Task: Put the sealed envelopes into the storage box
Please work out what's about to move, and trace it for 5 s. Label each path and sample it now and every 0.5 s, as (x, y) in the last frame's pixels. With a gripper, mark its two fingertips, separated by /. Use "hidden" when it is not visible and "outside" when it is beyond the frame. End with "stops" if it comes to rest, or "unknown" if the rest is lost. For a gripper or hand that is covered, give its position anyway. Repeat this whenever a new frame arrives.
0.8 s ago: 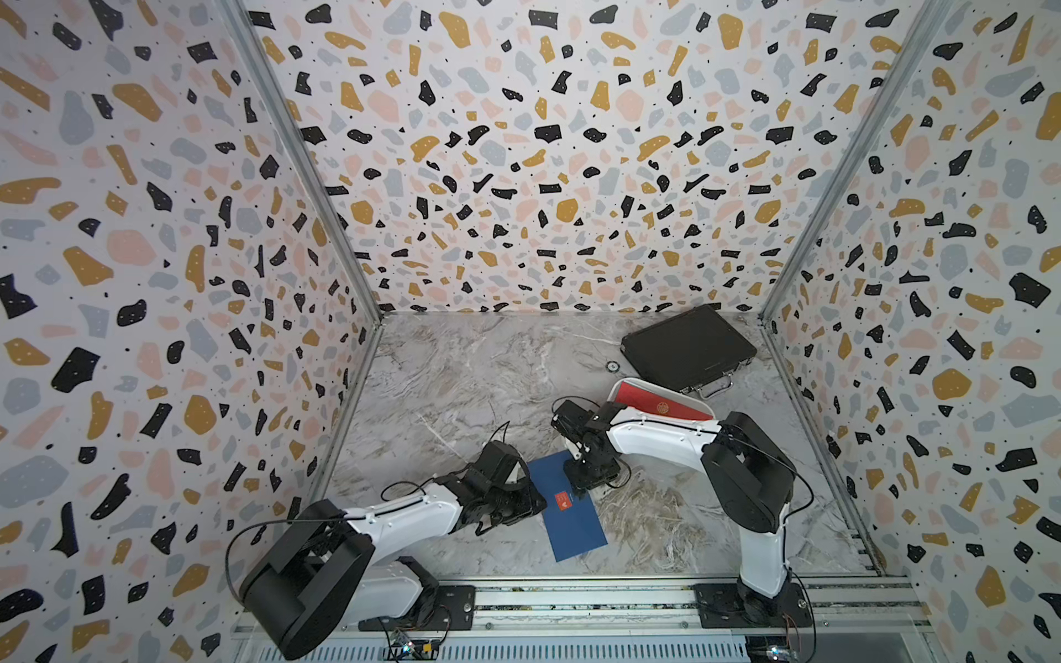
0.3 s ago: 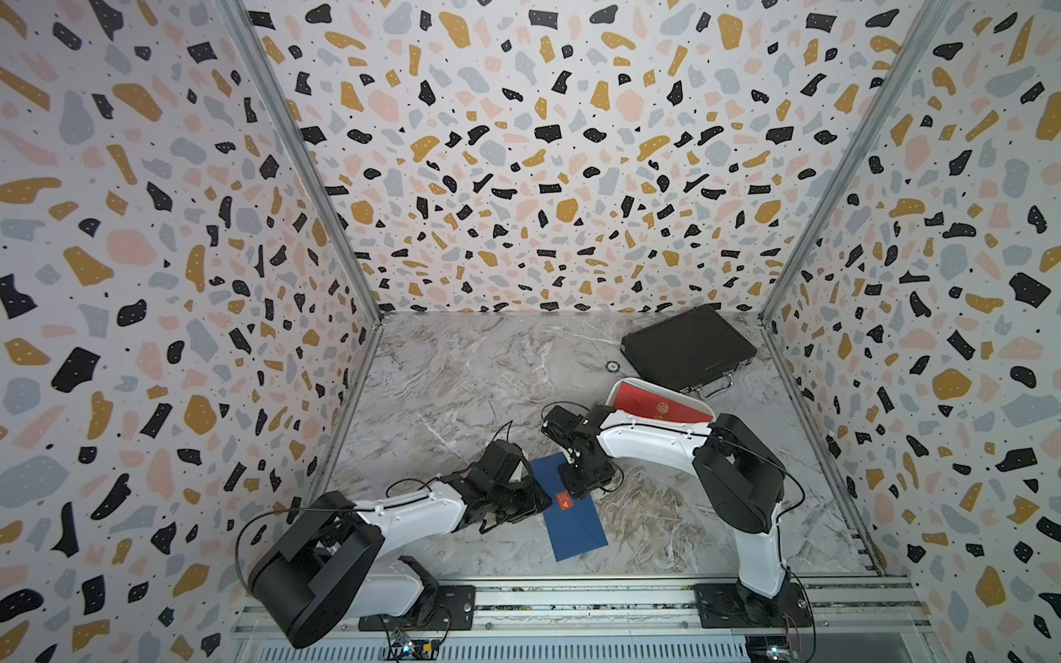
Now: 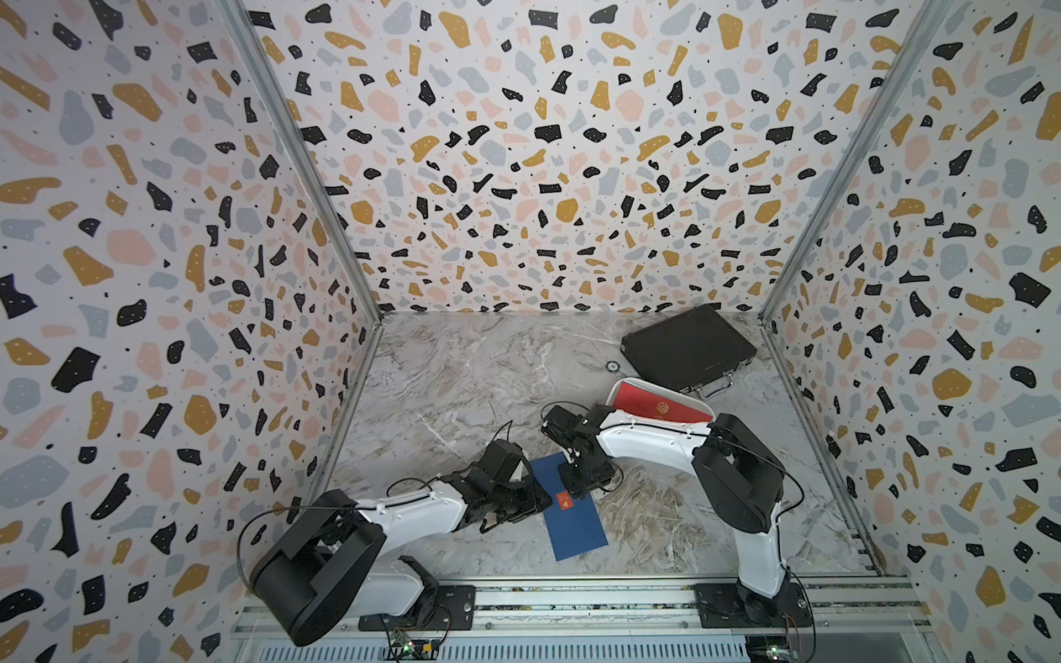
blue envelope with red seal: (567, 504) (563, 505) (558, 504) (541, 491) (548, 460) (577, 432) (622, 416) (663, 415) stops
robot's left gripper: (542, 504)/(552, 499) (542, 504)/(552, 499) (543, 503)/(553, 499) (539, 481)/(539, 481) (542, 463)/(542, 463) (516, 464)/(538, 463) (473, 477)/(503, 472) stops
robot's right gripper: (573, 495)/(589, 489) (571, 497)/(587, 492) (562, 495)/(578, 491) (570, 463)/(590, 458) (553, 453)/(560, 452) (563, 441)/(564, 441) (635, 411)/(635, 411) (666, 404)/(666, 404) (662, 412)/(662, 412) (656, 408)/(657, 407) (654, 412)/(661, 400)

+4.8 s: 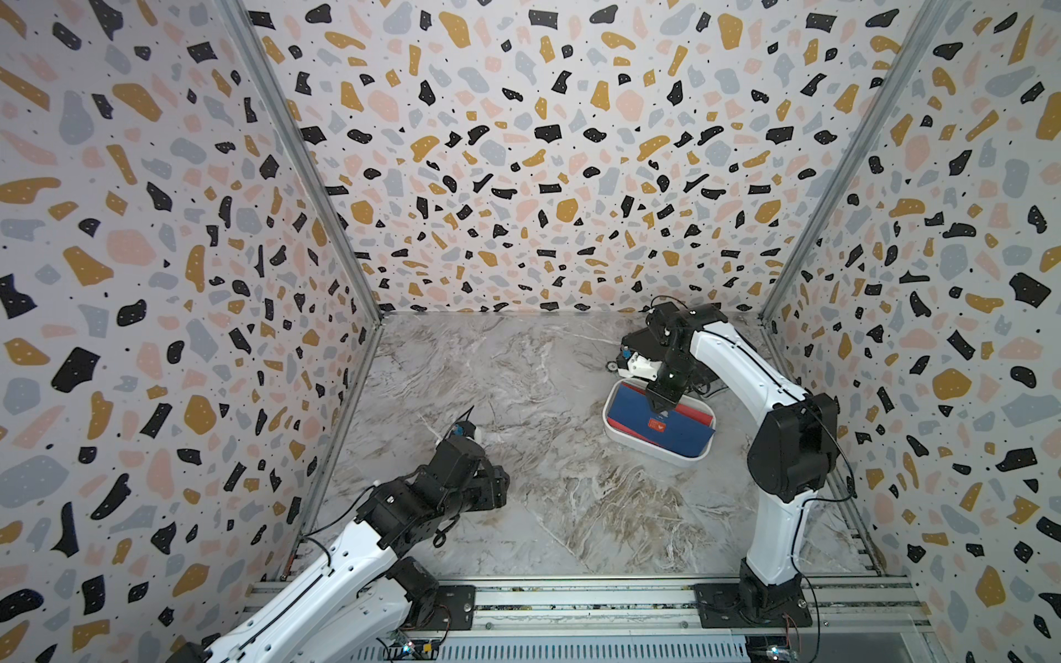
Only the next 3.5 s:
robot's left gripper: (479, 482)/(509, 478) (479, 481)/(509, 477) (482, 480)/(512, 476) (481, 481)/(511, 477) (480, 482)/(511, 478) (435, 438)/(482, 431) (406, 435)/(450, 428) (414, 416)/(455, 412)
robot's right gripper: (654, 412)/(659, 404) (655, 403)/(664, 391) (655, 375)/(662, 371) (644, 384)/(651, 381) (634, 386)/(642, 381) (679, 380)/(707, 374) (724, 451)/(762, 454) (710, 424)/(746, 425)

